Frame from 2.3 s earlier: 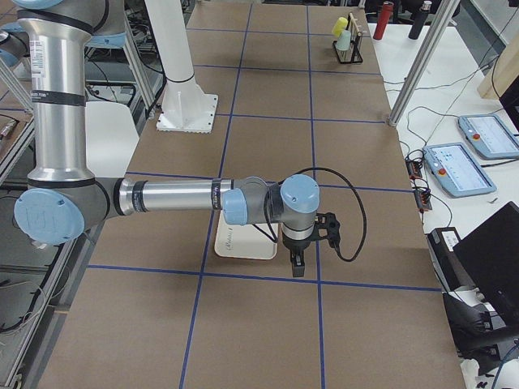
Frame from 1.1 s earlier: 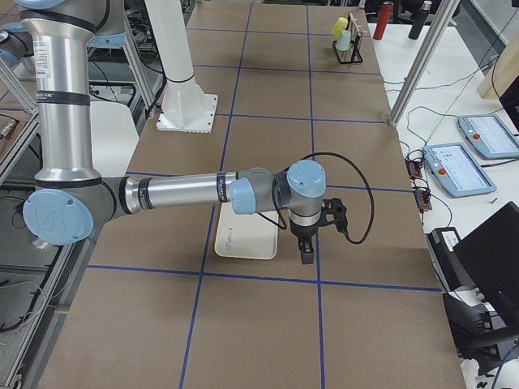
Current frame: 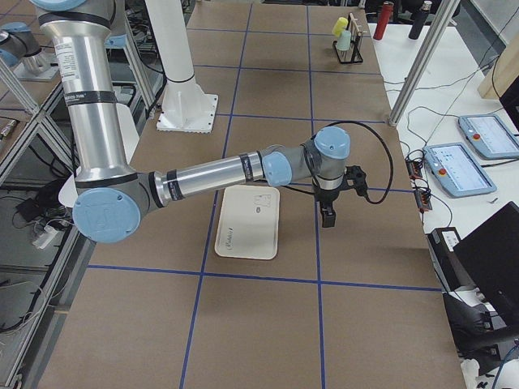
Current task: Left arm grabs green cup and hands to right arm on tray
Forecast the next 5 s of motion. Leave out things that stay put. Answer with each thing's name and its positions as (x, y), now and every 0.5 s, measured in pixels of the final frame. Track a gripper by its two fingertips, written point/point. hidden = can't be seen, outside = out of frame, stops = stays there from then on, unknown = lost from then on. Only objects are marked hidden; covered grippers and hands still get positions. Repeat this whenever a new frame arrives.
pale green cup: (344, 41) (344, 41) (344, 41) (344, 41) (344, 41) (344, 41) (344, 41) (345, 38) (348, 35) (349, 27) (351, 17)
robot's left gripper: outside/(331, 5) (344, 15)/(344, 22) (346, 28)/(346, 37) (344, 30)/(344, 40) (344, 31)/(344, 40) (344, 31)/(344, 40) (344, 32)/(344, 40) (345, 33)/(345, 39) (348, 28)/(348, 34) (349, 21)/(349, 26) (352, 8)/(352, 13)
robot's right gripper: (319, 201)/(326, 225) (324, 190)/(330, 212) stops

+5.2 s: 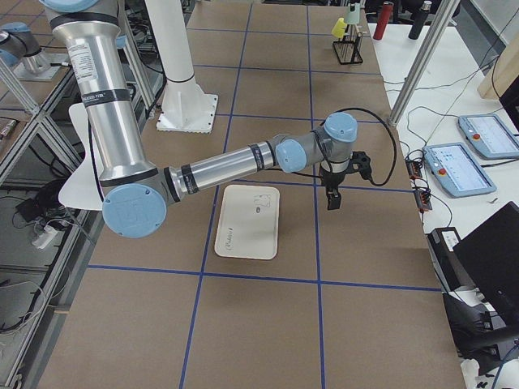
pale green cup: (352, 14) (350, 19) (346, 22) (337, 24) (328, 26) (312, 25) (294, 23) (285, 25) (280, 27) (275, 30) (271, 31)
robot's left gripper: (352, 6)/(352, 11) (350, 11)/(351, 15) (343, 15)/(346, 18) (333, 19)/(337, 18) (323, 24)/(329, 19) (307, 24)/(314, 17) (290, 22)/(297, 13) (279, 22)/(286, 11) (275, 26)/(282, 15) (272, 29)/(279, 19) (266, 33)/(273, 23)
robot's right gripper: (325, 185)/(331, 207) (331, 173)/(337, 195) (339, 142)/(340, 166) (339, 114)/(335, 139) (331, 91)/(327, 116) (319, 70)/(316, 96) (301, 49)/(300, 74) (288, 34)/(286, 57) (274, 26)/(271, 45) (271, 24)/(267, 41) (272, 23)/(268, 41)

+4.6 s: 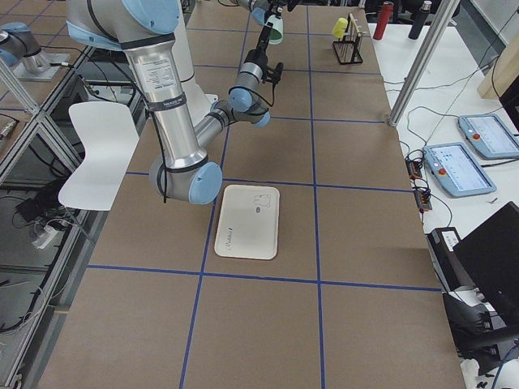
pale green cup: (274, 31) (270, 31) (267, 32) (265, 33) (266, 33) (266, 33) (270, 36) (275, 43) (281, 53) (295, 73) (310, 96)
robot's left gripper: (271, 30)/(278, 20) (265, 33)/(272, 24) (264, 33)/(271, 24) (264, 34)/(271, 24) (264, 34)/(271, 25) (263, 35)/(270, 26) (263, 35)/(270, 25) (263, 35)/(271, 20) (264, 36)/(272, 22) (274, 38)/(279, 25) (295, 31)/(295, 23)
robot's right gripper: (271, 23)/(267, 41) (273, 23)/(269, 41) (275, 23)/(270, 41) (275, 25)/(272, 37) (274, 27)/(273, 34) (274, 28)/(272, 36) (274, 31)/(274, 32) (274, 31)/(274, 32) (281, 44)/(281, 44) (298, 63)/(298, 64) (313, 87)/(313, 88)

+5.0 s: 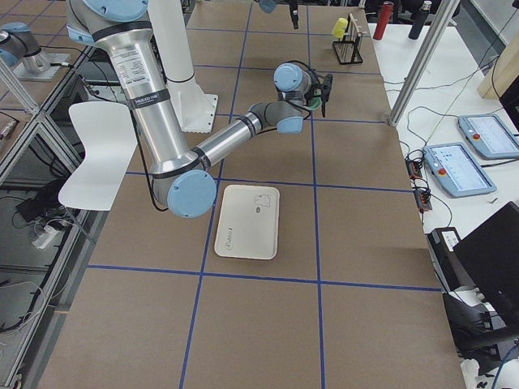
pale green cup: (311, 98) (316, 123) (321, 147) (325, 172) (307, 184) (289, 197) (274, 208) (267, 214) (261, 220) (256, 224) (256, 224)
robot's left gripper: (296, 30)/(296, 22) (306, 16)/(302, 16) (304, 1)/(298, 7) outside/(288, 2) outside stops
robot's right gripper: (314, 89)/(314, 90) (327, 107)/(326, 108) (335, 131)/(335, 132) (327, 160)/(328, 161) (307, 179)/(307, 180) (287, 193)/(287, 194) (272, 199)/(272, 200) (262, 209)/(262, 210) (259, 214)/(259, 215) (260, 207)/(260, 218) (262, 193)/(264, 213)

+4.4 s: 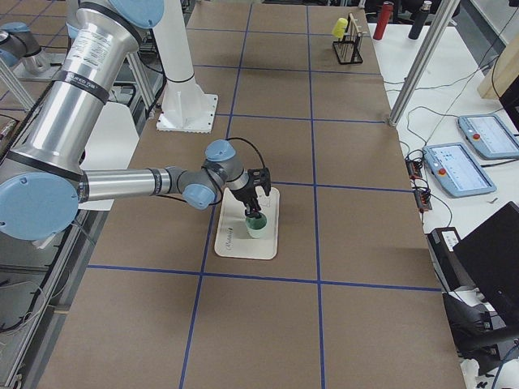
robot's right gripper: (260, 209)/(260, 218) (260, 195)/(261, 214) (276, 194)/(280, 214) (293, 200)/(301, 221) (296, 226)/(304, 252) (287, 243)/(292, 272) (281, 248)/(284, 277) (282, 247)/(284, 276) (282, 246)/(285, 275) (285, 244)/(289, 273) (287, 243)/(291, 271)

